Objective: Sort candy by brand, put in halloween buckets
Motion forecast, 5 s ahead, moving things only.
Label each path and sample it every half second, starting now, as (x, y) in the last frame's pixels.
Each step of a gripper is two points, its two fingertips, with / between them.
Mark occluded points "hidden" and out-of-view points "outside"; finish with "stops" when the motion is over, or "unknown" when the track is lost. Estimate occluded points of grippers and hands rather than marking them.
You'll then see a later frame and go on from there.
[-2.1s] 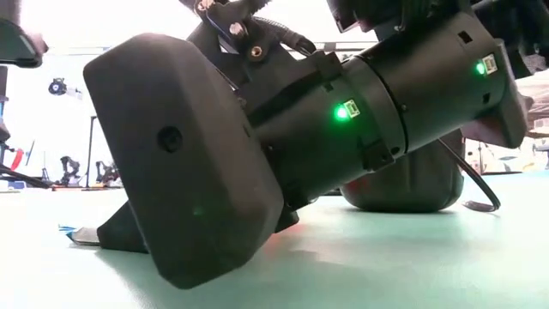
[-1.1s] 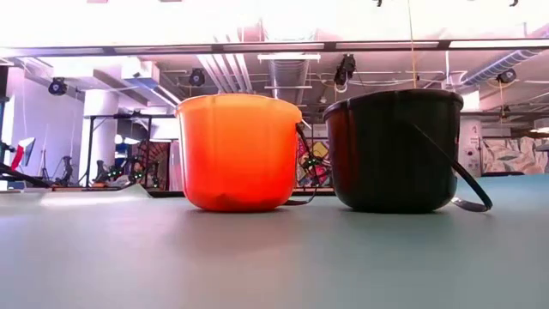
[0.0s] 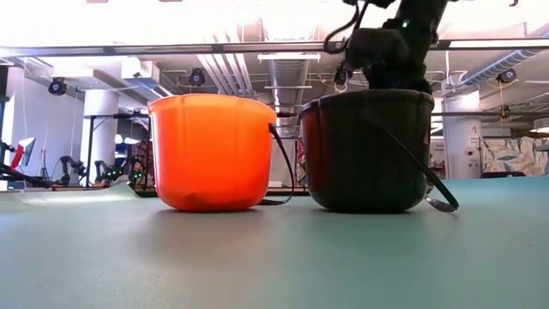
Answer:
white and blue Hershey's candy bar: hidden hidden hidden hidden hidden (53, 224) (51, 223) (82, 222) (128, 221) (147, 219) (174, 217)
white and blue Hershey's candy bar: hidden hidden hidden hidden hidden hidden hidden hidden (31, 232) (82, 230) (162, 228)
orange halloween bucket: (213, 152) (213, 152) (213, 152) (213, 152) (213, 152) (213, 152) (213, 152) (227, 152) (248, 152) stops
black halloween bucket: (367, 150) (366, 150) (364, 150) (364, 150) (364, 150) (364, 150) (364, 150) (377, 150) (397, 150) stops
robot's left gripper: outside outside outside outside outside (10, 152)/outside outside outside outside outside (188, 182)/(188, 182)
robot's right gripper: (374, 117)/(379, 120) (367, 147)/(377, 151) (339, 49)/(353, 68) outside/(380, 14) outside/(385, 5) outside stops

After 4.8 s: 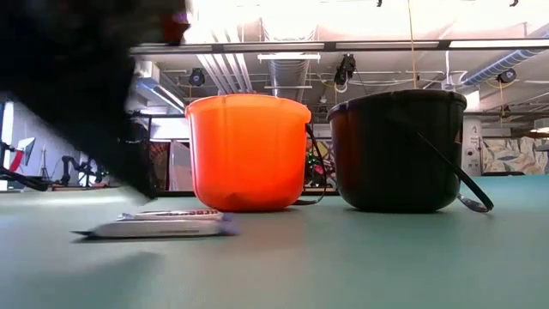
white and blue Hershey's candy bar: (174, 217) (174, 218) (160, 217) (129, 217) (123, 217) stops
white and blue Hershey's candy bar: (157, 228) (170, 228) (160, 228) (115, 228) (106, 228) stops
white and blue Hershey's candy bar: hidden hidden hidden hidden hidden hidden hidden hidden hidden (465, 46) (360, 76)
orange halloween bucket: (248, 152) (248, 152) (239, 152) (220, 152) stops
black halloween bucket: (397, 150) (397, 150) (388, 150) (369, 150) stops
robot's left gripper: (139, 205)/(139, 205) (40, 156)/(40, 156) outside outside outside outside outside outside outside outside outside
robot's right gripper: outside outside outside outside outside outside outside outside outside (438, 18)/(428, 30) (345, 93)/(347, 95)

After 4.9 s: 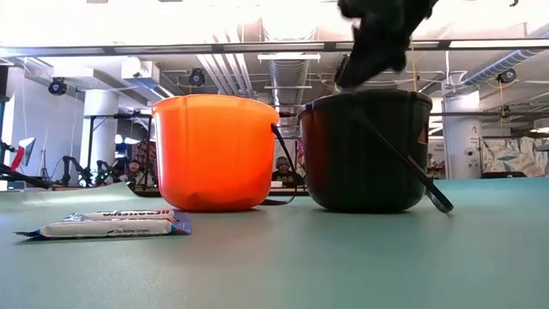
white and blue Hershey's candy bar: hidden hidden hidden hidden hidden (534, 230) (512, 233) (504, 234) (506, 236) (495, 234) (482, 232)
robot's right gripper: (348, 76)/(349, 79) (341, 92)/(344, 95) outside outside outside outside outside/(541, 148) outside outside/(499, 177) (383, 169)/(371, 158) outside/(459, 159)

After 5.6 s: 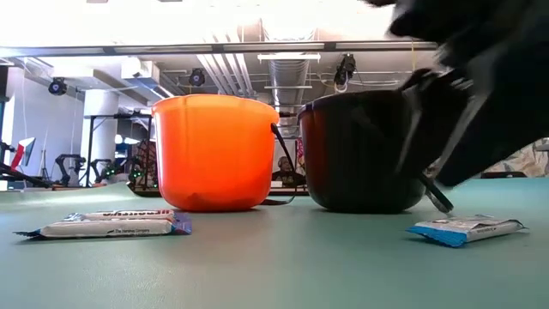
white and blue Hershey's candy bar: (123, 217) (123, 217) (123, 217) (123, 217) (123, 217) (123, 217) (126, 217) (139, 217) (149, 217) (121, 189) hidden
white and blue Hershey's candy bar: (106, 228) (106, 228) (106, 228) (106, 228) (106, 228) (106, 228) (109, 228) (123, 229) (136, 229) (124, 229) (116, 228)
white and blue Hershey's candy bar: (466, 230) (463, 232) (451, 234) (458, 232) (437, 185) (386, 109) (356, 64) hidden hidden hidden hidden
orange halloween bucket: (216, 152) (216, 152) (216, 152) (216, 152) (216, 152) (216, 152) (217, 152) (223, 152) (229, 152) (224, 152) (220, 152)
robot's left gripper: outside outside outside outside (71, 144)/(64, 143) (114, 165)/(104, 160) (130, 198)/(120, 198) (136, 240)/(125, 253) (137, 255)/(132, 263) (122, 233)/(113, 241) (116, 64)/(107, 52)
robot's right gripper: (429, 163)/(401, 159) (462, 154)/(425, 163) (490, 252)/(428, 238) outside/(458, 299) (429, 17)/(413, 31) (348, 9)/(348, 16) (338, 74)/(340, 80) (329, 102)/(332, 108) (337, 81)/(344, 92) (310, 17)/(316, 30) (247, 5)/(247, 11)

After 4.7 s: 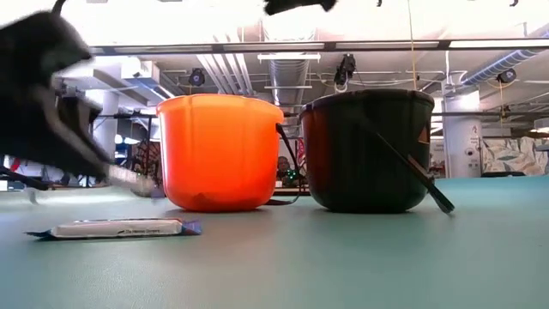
white and blue Hershey's candy bar: (101, 171) hidden hidden hidden (296, 9) hidden hidden hidden hidden hidden hidden
robot's left gripper: (110, 191)/(100, 195) (139, 11)/outside outside outside outside (142, 4)/outside (112, 74)/(100, 57) (114, 91)/(99, 73) (118, 135)/(106, 118) (119, 202)/(113, 207) (129, 205)/(124, 216)
robot's right gripper: (282, 1)/(285, 12) outside outside outside outside (384, 73)/(383, 74) (409, 130)/(408, 131) (392, 129)/(391, 132) (351, 24)/(349, 35) outside/(351, 12) (345, 19)/(348, 30)

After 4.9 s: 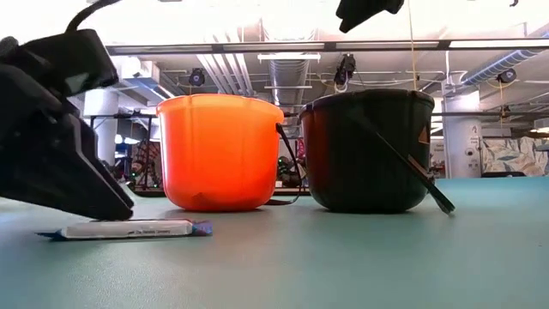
white and blue Hershey's candy bar: (126, 229) (126, 229) (126, 229) (138, 229) (153, 229) (130, 224) (126, 51) hidden hidden hidden hidden
orange halloween bucket: (220, 152) (220, 152) (220, 152) (225, 152) (231, 152) stops
black halloween bucket: (367, 150) (367, 150) (367, 150) (372, 150) (378, 150) stops
robot's left gripper: (128, 214)/(126, 224) (148, 115)/(141, 97) (158, 181)/(154, 172) (164, 264)/(162, 283) (175, 276)/(176, 298) (169, 268)/(166, 277) (143, 96)/(137, 81) outside outside outside outside
robot's right gripper: (346, 16)/(349, 27) (345, 10)/(347, 22) outside/(350, 13) (349, 0)/(351, 15) outside/(349, 12) outside outside outside outside outside outside

